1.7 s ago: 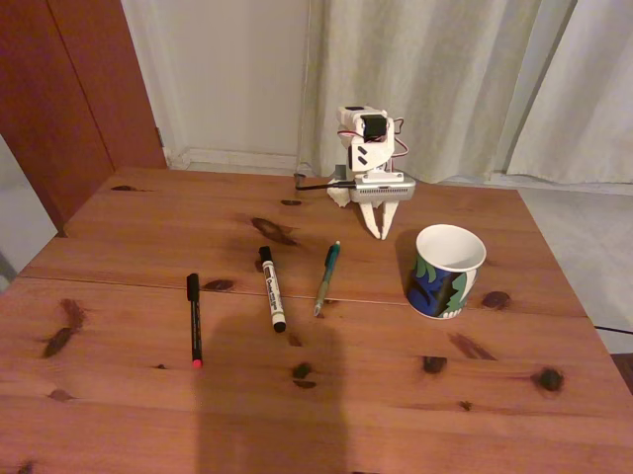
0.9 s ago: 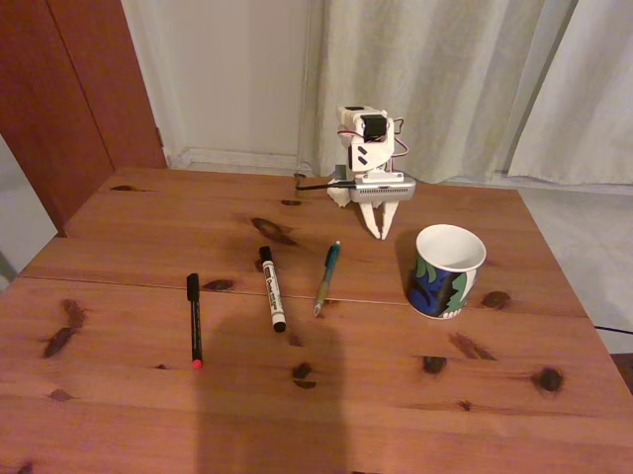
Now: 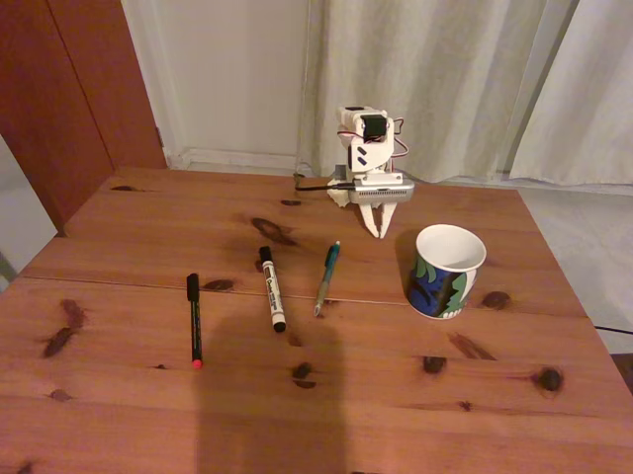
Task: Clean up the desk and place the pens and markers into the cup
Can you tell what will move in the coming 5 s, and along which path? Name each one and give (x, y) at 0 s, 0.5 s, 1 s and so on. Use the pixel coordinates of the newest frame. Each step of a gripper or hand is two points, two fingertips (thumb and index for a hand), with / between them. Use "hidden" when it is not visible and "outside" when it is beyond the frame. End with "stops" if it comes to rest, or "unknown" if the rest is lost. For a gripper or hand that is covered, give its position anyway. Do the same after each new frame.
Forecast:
teal pen: (327, 278) (327, 278) (327, 278) (327, 278) (327, 278) (327, 278) (327, 278) (327, 278) (328, 278) (329, 272) (335, 258)
gripper: (370, 239)/(370, 239) (370, 227)/(370, 227) (365, 236)/(365, 236) (352, 277)/(351, 277) (337, 289)/(337, 289) (318, 283)/(318, 283) (317, 283)/(304, 280) (320, 281)/(307, 278) (323, 285)/(311, 282) (322, 286)/(319, 285) (324, 270)/(321, 269)

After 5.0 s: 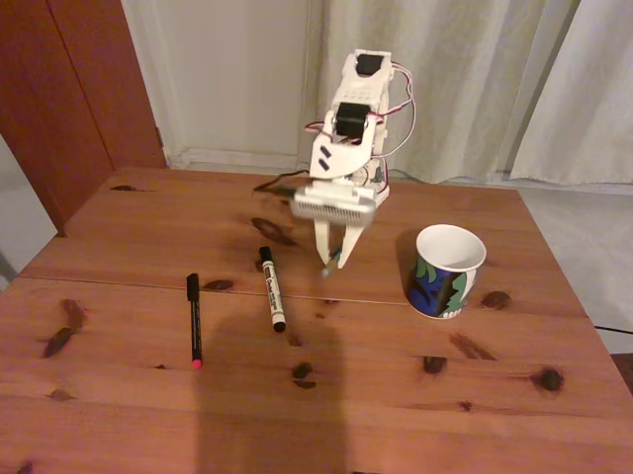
teal pen: (335, 258) (373, 228) (410, 198) (431, 201) (437, 234) (436, 274) (436, 279) stops
gripper: (324, 270)/(321, 269) (355, 231)/(350, 231) (399, 180)/(395, 181) (445, 186)/(440, 188) (428, 230)/(424, 231) (424, 233)/(407, 237) (371, 219)/(353, 220) (294, 260)/(280, 256) (278, 280)/(264, 277) (271, 282)/(259, 280) (269, 282)/(264, 281)

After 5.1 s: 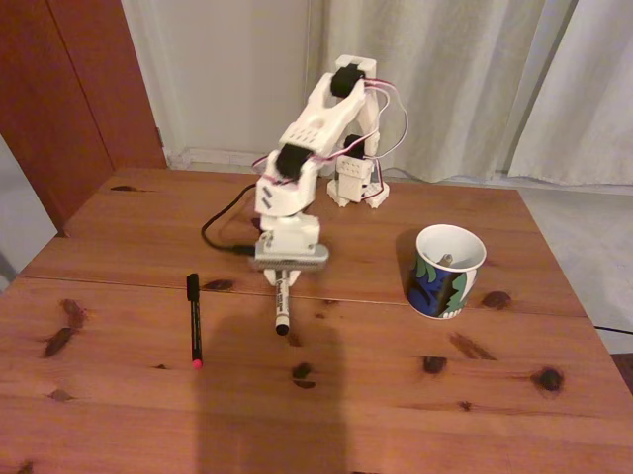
white marker with black cap: (282, 287) (315, 232) (359, 197) (390, 183) (402, 198) (414, 214) (423, 228) (428, 242) (434, 255) stops
gripper: (274, 284)/(269, 283) (310, 246)/(304, 244) (367, 195)/(360, 195) (388, 198)/(381, 200) (427, 206)/(420, 208) (424, 232)/(418, 234) (417, 235)/(406, 237) (408, 226)/(394, 230) (355, 217)/(340, 218) (282, 273)/(270, 269) (249, 268)/(239, 263)

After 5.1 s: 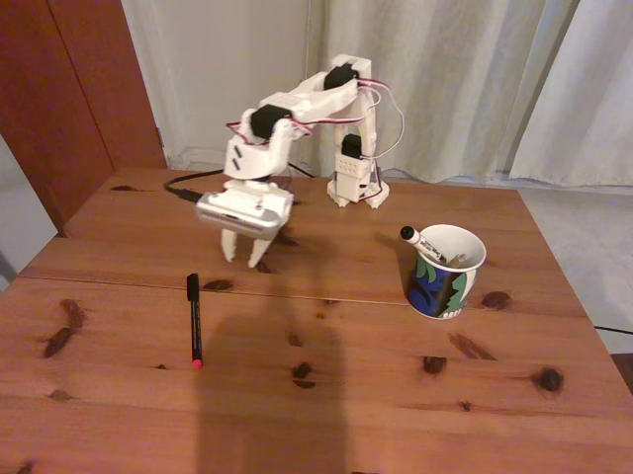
black pen with red end: (195, 320) (195, 320) (195, 320) (195, 320) (195, 320) (195, 320) (196, 320) (196, 320) (206, 323) (218, 327) (226, 329)
gripper: (240, 265)/(229, 260) (206, 276)/(195, 272) (202, 279)/(190, 276) (200, 278)/(188, 275) (195, 285)/(183, 283) (192, 282)/(182, 280) (191, 280)/(186, 280) (195, 282)/(182, 280) (195, 279)/(194, 278) (195, 279)/(195, 278) (230, 289)/(229, 289)

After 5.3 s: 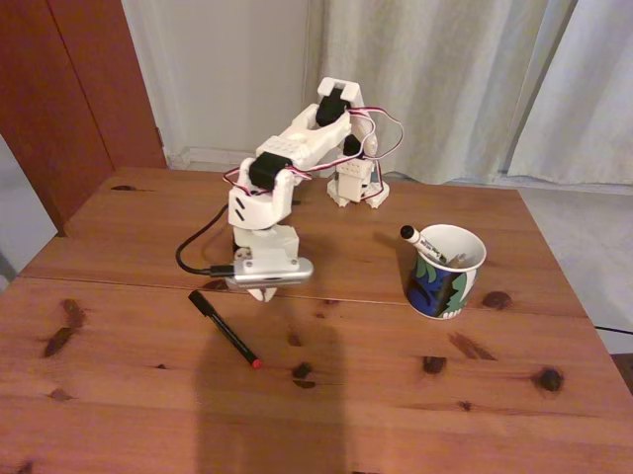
black pen with red end: (226, 329) (226, 329) (226, 329) (226, 329) (226, 329) (226, 329) (227, 328) (243, 322) (291, 297) stops
human hand: outside outside outside outside outside outside (310, 399)/(301, 378) (266, 363)/(259, 354) (322, 334)/(309, 325) outside outside
gripper: (253, 298)/(253, 298) (256, 298)/(256, 298) (241, 289)/(241, 289) (237, 286)/(236, 286) (233, 285)/(214, 288) (233, 285)/(207, 288) (242, 291)/(216, 295) (248, 295)/(223, 300) stops

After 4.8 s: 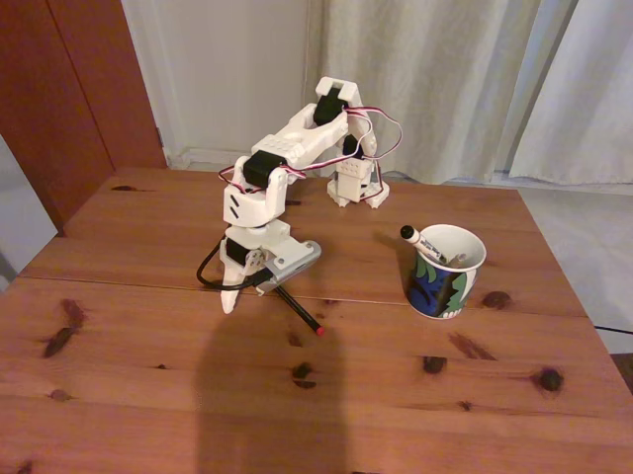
black pen with red end: (290, 299) (290, 299) (290, 299) (290, 299) (290, 299) (290, 299) (290, 299) (293, 296) (297, 288) (295, 283) (310, 276)
gripper: (248, 295)/(223, 300) (251, 290)/(226, 296) (259, 279)/(235, 287) (271, 269)/(248, 278) (276, 264)/(254, 273) (277, 265)/(256, 274) (278, 279)/(257, 289) (277, 279)/(273, 281) (278, 279)/(275, 280) (274, 274)/(271, 275) (288, 267)/(284, 268)

